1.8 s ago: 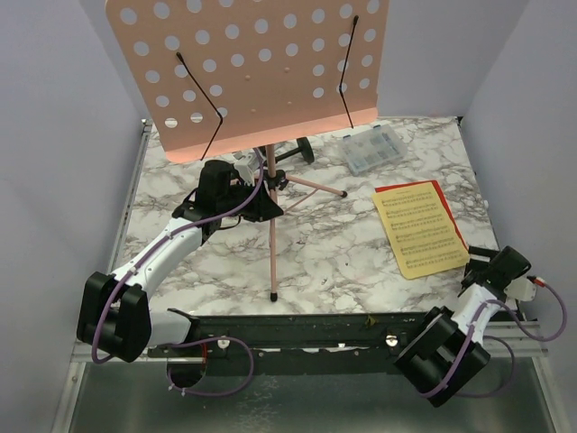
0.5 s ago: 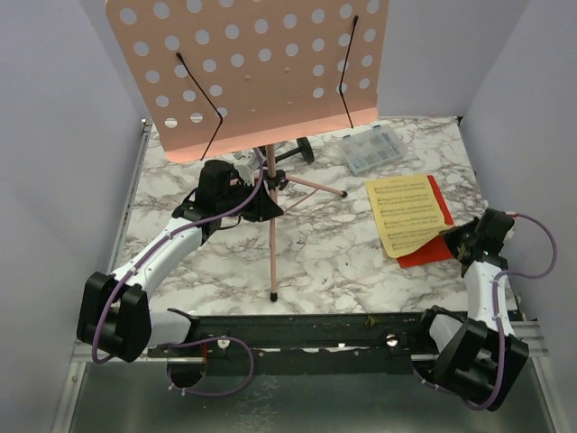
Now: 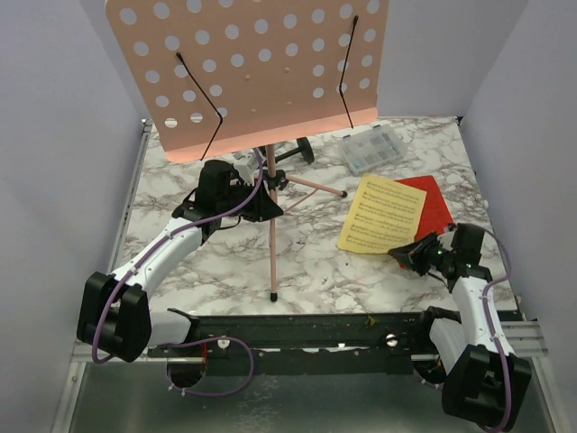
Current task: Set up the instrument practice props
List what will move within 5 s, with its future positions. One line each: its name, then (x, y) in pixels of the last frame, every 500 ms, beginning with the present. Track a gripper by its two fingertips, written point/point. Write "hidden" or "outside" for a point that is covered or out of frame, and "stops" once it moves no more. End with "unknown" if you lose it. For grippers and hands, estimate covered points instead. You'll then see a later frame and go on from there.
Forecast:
yellow sheet music: (382, 215) (380, 221) (379, 222) (376, 222) (369, 222) (373, 218) (392, 197) (373, 196) (349, 224) (350, 228) (352, 224)
robot's left gripper: (279, 210)/(282, 211) (279, 210)/(282, 211) (279, 210)/(282, 211) (279, 210)/(282, 211) (279, 210)/(282, 211) (279, 210)/(282, 211) (270, 216)/(282, 217) (255, 228)/(272, 227) (251, 243)/(266, 238) stops
robot's right gripper: (391, 251)/(391, 251) (377, 256)/(383, 268) (402, 226)/(416, 245) (398, 215)/(409, 230) (390, 222)/(393, 232) (391, 227)/(391, 227) (417, 192)/(417, 192) (365, 189)/(365, 189) (351, 224)/(351, 224) (381, 228)/(381, 228) (374, 227)/(375, 229)

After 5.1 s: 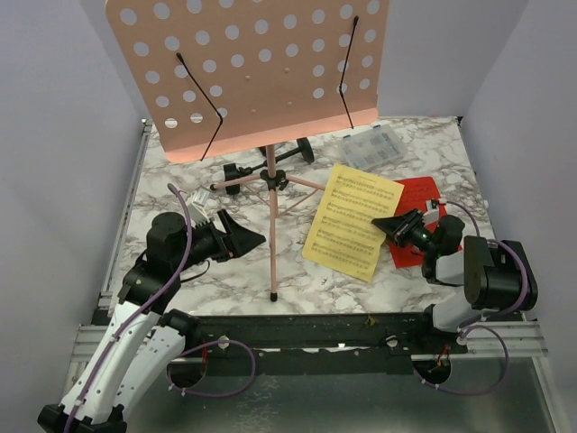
yellow sheet music: (352, 222) (370, 197) (359, 199) (326, 158) (308, 71) (291, 56) (282, 54) (272, 54) (252, 56) (234, 59) (243, 61)
robot's left gripper: (249, 240)/(264, 237) (244, 233)/(259, 232) (193, 225)/(213, 230) (178, 170)/(194, 168) (209, 119)/(217, 108) (211, 103)/(216, 97) (206, 111)/(213, 105) (214, 101)/(218, 97) (217, 99)/(217, 99) (218, 104)/(218, 104) (217, 107)/(217, 107)
robot's right gripper: (374, 220)/(374, 222) (379, 197)/(379, 197) (356, 218)/(356, 218) (374, 146)/(374, 146) (342, 46)/(342, 46) (332, 41)/(332, 41) (320, 43)/(320, 43) (310, 43)/(310, 43) (293, 39)/(293, 39) (260, 43)/(260, 43) (273, 52)/(273, 52)

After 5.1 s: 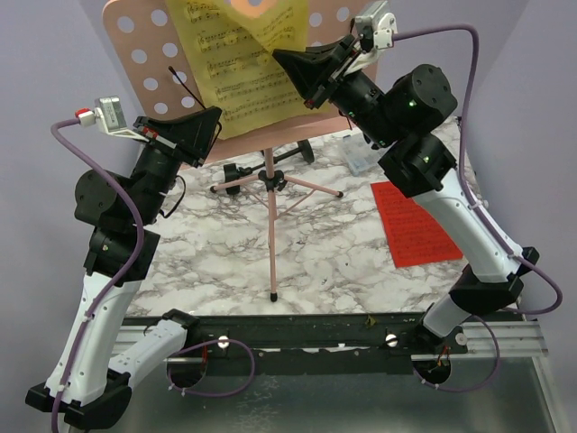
yellow sheet music: (245, 61) (214, 63) (190, 66) (184, 67) stops
robot's left gripper: (217, 107)/(217, 107) (219, 109)/(219, 109) (219, 109)/(219, 109) (216, 110)/(220, 111) (198, 120)/(214, 124) (193, 168)/(215, 187) (238, 225)/(254, 248) (244, 233)/(261, 249) (244, 238)/(261, 255) stops
robot's right gripper: (276, 49)/(276, 49) (251, 54)/(251, 54) (227, 65)/(227, 65) (226, 65)/(226, 65) (224, 72)/(236, 56) (307, 153)/(330, 123) (349, 235)/(378, 223) (443, 209)/(458, 233) (457, 233)/(453, 257) (472, 230)/(472, 258) (451, 228)/(454, 253)

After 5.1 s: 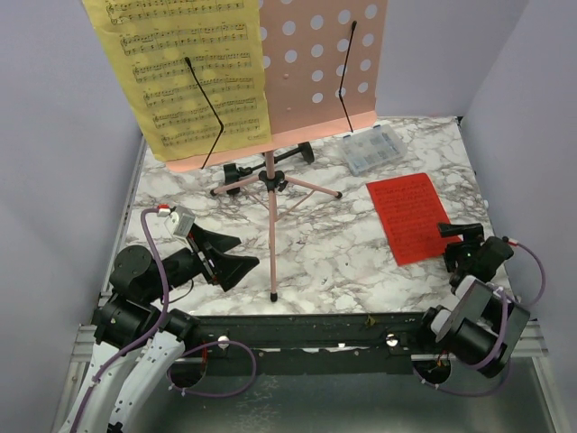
red sheet music: (413, 218) (409, 214) (405, 209) (392, 206) (364, 210) (329, 232) (311, 233) (325, 205) (327, 200) (330, 200) (334, 199)
robot's left gripper: (241, 239)/(258, 258) (240, 239)/(258, 257) (239, 238)/(258, 255) (238, 236)/(257, 253) (232, 235)/(252, 250) (225, 233)/(245, 229) (224, 235)/(233, 223) (236, 241)/(236, 224) (255, 242)/(252, 221) (289, 254)/(292, 229) (311, 235)/(310, 215)
robot's right gripper: (440, 224)/(443, 247) (420, 224)/(416, 236) (426, 226)/(424, 234) (454, 208)/(454, 208) (359, 211)/(359, 211) (358, 234)/(358, 234) (358, 225)/(358, 225) (371, 207)/(371, 207) (352, 211)/(352, 211) (362, 210)/(362, 210) (367, 210)/(367, 210)

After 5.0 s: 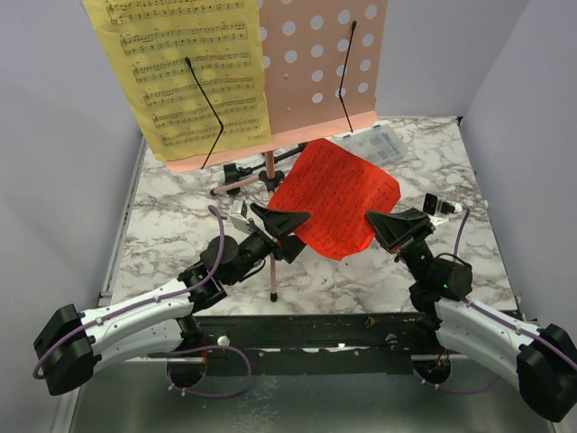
red sheet music: (334, 198) (335, 201) (320, 219) (308, 235) (304, 258) (311, 263) (323, 267) (344, 253) (335, 233) (286, 158) (275, 106)
robot's left gripper: (311, 233)/(309, 213) (307, 213)/(305, 208) (297, 220)/(297, 220) (303, 242)/(303, 242) (293, 268)/(293, 268) (302, 279)/(302, 279) (299, 278)/(299, 278) (311, 255)/(311, 255) (318, 237)/(318, 237) (261, 161)/(261, 161) (254, 105)/(254, 105)
robot's right gripper: (367, 210)/(367, 210) (370, 215)/(370, 215) (373, 217)/(375, 221) (362, 221)/(384, 211) (337, 270)/(335, 243) (351, 269)/(345, 239) (363, 263)/(364, 232) (363, 266)/(360, 257) (356, 248)/(356, 246) (370, 149)/(389, 137) (348, 96)/(359, 91)

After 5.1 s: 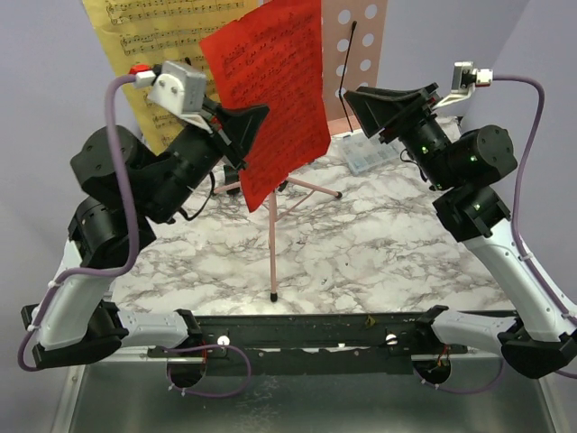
red sheet music: (273, 95) (265, 83) (285, 74) (284, 66) (299, 63) (319, 61) (338, 61) (328, 58) (334, 59) (334, 61) (328, 61)
robot's left gripper: (263, 103)/(263, 103) (258, 83)/(258, 83) (269, 72)/(269, 72) (268, 60)/(268, 60) (281, 52)/(281, 52) (289, 46)/(289, 46) (309, 44)/(309, 44) (299, 36)/(299, 36) (303, 38)/(303, 38) (303, 40)/(303, 40) (275, 39)/(310, 54)
robot's right gripper: (348, 90)/(359, 87) (345, 64)/(352, 64) (347, 58)/(348, 58) (344, 59)/(351, 58) (340, 60)/(341, 60) (340, 64)/(340, 64) (343, 66)/(343, 66) (343, 66)/(343, 66) (343, 66)/(343, 66) (341, 89)/(353, 79) (354, 179)/(373, 162)

